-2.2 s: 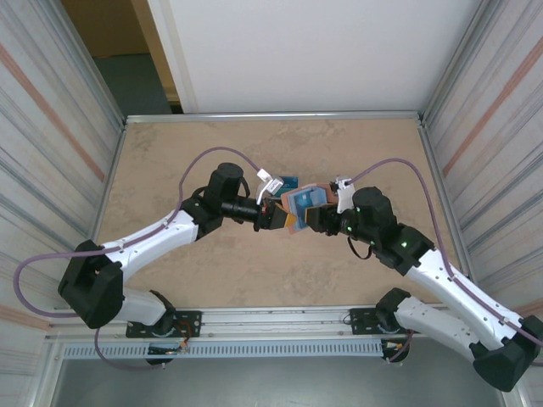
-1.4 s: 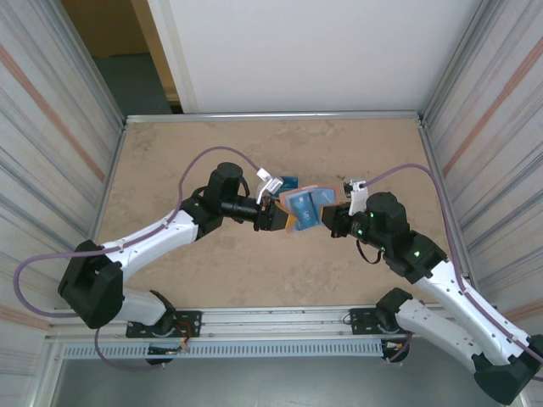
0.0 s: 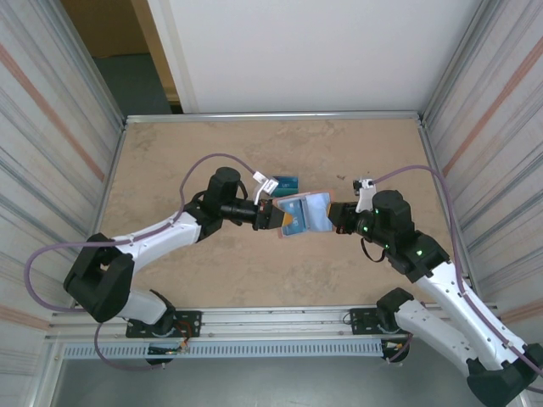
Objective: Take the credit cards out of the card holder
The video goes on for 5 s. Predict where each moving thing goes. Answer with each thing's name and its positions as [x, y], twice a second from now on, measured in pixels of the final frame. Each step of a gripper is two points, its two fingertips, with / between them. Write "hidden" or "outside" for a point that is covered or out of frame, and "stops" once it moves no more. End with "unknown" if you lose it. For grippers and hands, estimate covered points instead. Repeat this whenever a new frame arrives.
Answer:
pink card holder: [304, 214] [303, 225] [294, 242] [294, 249] [293, 252] [288, 249] stops
blue credit card: [292, 217] [289, 226] [281, 242] [281, 250] [280, 253] [276, 251] [272, 250] [271, 251] [270, 251] [273, 248] [274, 247]
robot's left gripper: [292, 219]/[292, 220] [288, 228]/[289, 229] [280, 244]/[282, 245] [280, 255]/[282, 255] [282, 258]/[283, 258] [275, 253]/[277, 253] [268, 250]/[274, 250] [254, 243]/[264, 244] [256, 250]/[266, 251] [263, 244]/[270, 245] [260, 240]/[269, 241]
robot's right gripper: [330, 203]/[332, 203] [326, 207]/[339, 207] [333, 206]/[360, 207] [341, 204]/[367, 207] [334, 206]/[360, 212] [325, 211]/[352, 218] [313, 214]/[342, 222] [314, 212]/[344, 220] [300, 216]/[328, 223] [294, 223]/[316, 229] [288, 232]/[299, 236]

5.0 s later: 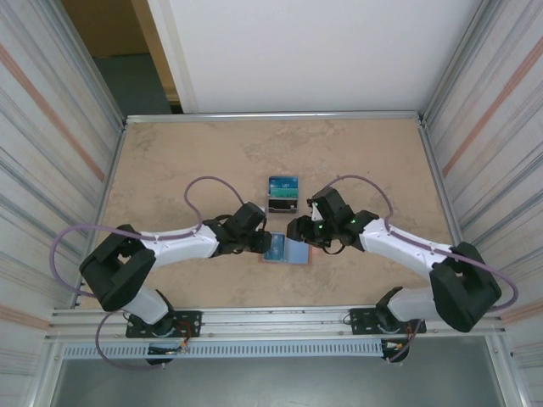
robot's right gripper: [288, 232]/[300, 236] [286, 242]/[290, 244] [283, 244]/[287, 245] [282, 244]/[285, 245] [282, 242]/[284, 243] [282, 243]/[286, 244] [284, 244]/[288, 246] [283, 244]/[286, 246] [281, 242]/[284, 244] stops

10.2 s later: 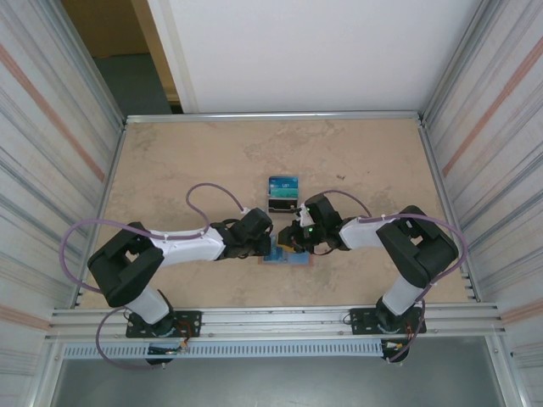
blue credit card: [273, 248] [274, 248] [274, 248] [274, 249] [274, 249] [278, 249] [284, 249] [287, 247] [291, 241] [291, 233] [285, 232]
robot's left gripper: [265, 246]/[269, 246] [266, 246]/[269, 246] [266, 246]/[268, 246] [266, 247]/[268, 247] [266, 246]/[268, 246] [266, 247]/[268, 247] [262, 248]/[267, 248] [269, 237]/[274, 237] [268, 234]/[274, 235] [261, 215]/[280, 222] [276, 208]/[286, 225]
robot's right gripper: [275, 241]/[278, 243] [277, 240]/[279, 241] [281, 239]/[283, 240] [281, 241]/[282, 243] [280, 243]/[281, 243] [289, 243]/[289, 243] [292, 243]/[292, 243] [292, 240]/[293, 240] [298, 235]/[299, 235] [298, 220]/[298, 221] [286, 220]/[286, 220]

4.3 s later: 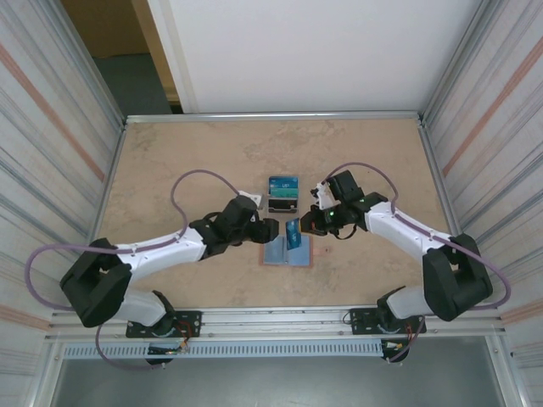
blue credit card: [293, 234] [287, 233] [282, 231] [277, 223] [273, 209] [270, 193] [271, 188] [272, 195] [280, 212] [282, 214] [277, 193]
robot's left gripper: [262, 224]/[277, 226] [272, 206]/[286, 221] [275, 217]/[280, 228] [278, 224]/[279, 224] [268, 207]/[268, 208] [262, 190]/[262, 191] [264, 188]/[264, 188] [253, 181]/[266, 194] [267, 191]/[274, 211] [277, 214]/[277, 215] [274, 196]/[274, 197]
robot's right gripper: [299, 227]/[300, 227] [290, 219]/[290, 219] [285, 222]/[285, 222] [285, 221]/[287, 220] [296, 204]/[308, 201] [287, 198]/[294, 194] [274, 191]/[276, 190] [276, 197]/[277, 197] [282, 214]/[282, 214] [284, 216]/[286, 213] [295, 203]/[317, 189]

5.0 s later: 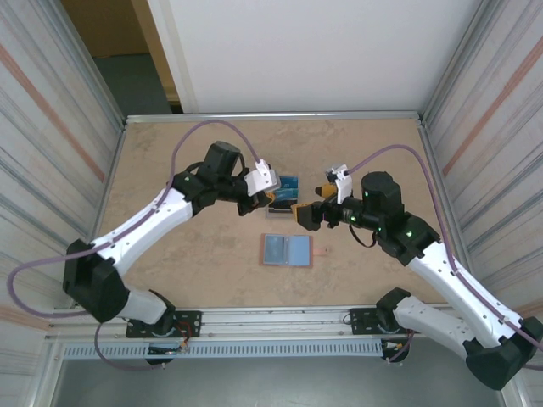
blue credit card: [277, 193] [281, 186] [283, 182] [282, 181] [281, 178] stops
robot's left gripper: [274, 196]/[274, 197] [280, 177]/[280, 178] [282, 178]/[282, 179] [281, 179]/[281, 179] [279, 179]/[279, 180] [276, 177]/[277, 179] [275, 168]/[276, 172] [264, 153]/[272, 170] [212, 171]/[241, 184] [186, 201]/[216, 200] [186, 205]/[215, 203]
robot's right gripper: [295, 204]/[317, 189] [320, 186]/[349, 182] [329, 190]/[360, 187] [327, 190]/[358, 188] [327, 190]/[357, 190] [323, 192]/[352, 191] [321, 193]/[350, 192] [321, 193]/[351, 196] [290, 223]/[314, 222] [263, 247]/[278, 243] [263, 253]/[277, 250]

